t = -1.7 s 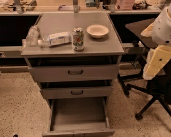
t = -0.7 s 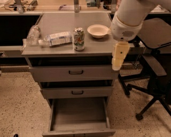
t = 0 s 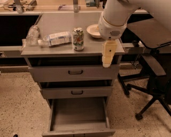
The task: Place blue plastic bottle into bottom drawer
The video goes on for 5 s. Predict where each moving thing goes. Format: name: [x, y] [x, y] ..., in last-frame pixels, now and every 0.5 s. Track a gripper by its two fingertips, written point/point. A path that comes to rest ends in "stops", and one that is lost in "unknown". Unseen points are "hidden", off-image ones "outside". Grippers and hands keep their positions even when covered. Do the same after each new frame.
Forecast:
clear plastic bottle with blue label: [56, 39] [56, 39] [56, 39] [56, 39] [56, 39] [56, 39] [56, 39] [56, 39] [56, 39] [56, 43] [52, 43]
robot gripper: [106, 66]/[98, 28] [100, 60]/[92, 24] [90, 55]/[83, 21] [78, 51]/[72, 20] [67, 47]/[61, 18] [66, 49]/[59, 23] [64, 51]/[57, 28] [65, 52]/[57, 29] [64, 52]/[57, 32] [62, 50]/[59, 36] [59, 49]/[55, 36]

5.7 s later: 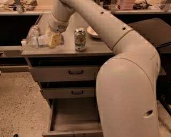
clear plastic bottle with blue label: [44, 41] [51, 55] [53, 63] [54, 71] [59, 83] [65, 91] [72, 98] [78, 103] [82, 106] [85, 109] [88, 112]
robot gripper: [52, 48]/[48, 33] [58, 62]/[55, 48] [58, 69]/[57, 56] [57, 78]/[57, 65] [62, 90]/[62, 78] [67, 98]/[68, 87] [74, 105]/[74, 94] [79, 110]/[79, 99] [83, 113]/[84, 103] [86, 116]/[88, 106] [90, 118]/[92, 109]

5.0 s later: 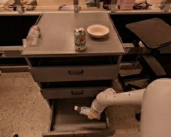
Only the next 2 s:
clear plastic bottle with blue label: [88, 112] [88, 112] [85, 113] [83, 115] [83, 117]
robot gripper: [90, 118]/[92, 109] [90, 118]/[91, 109] [87, 119]/[89, 109] [85, 120]/[87, 110] [85, 123]/[87, 112]

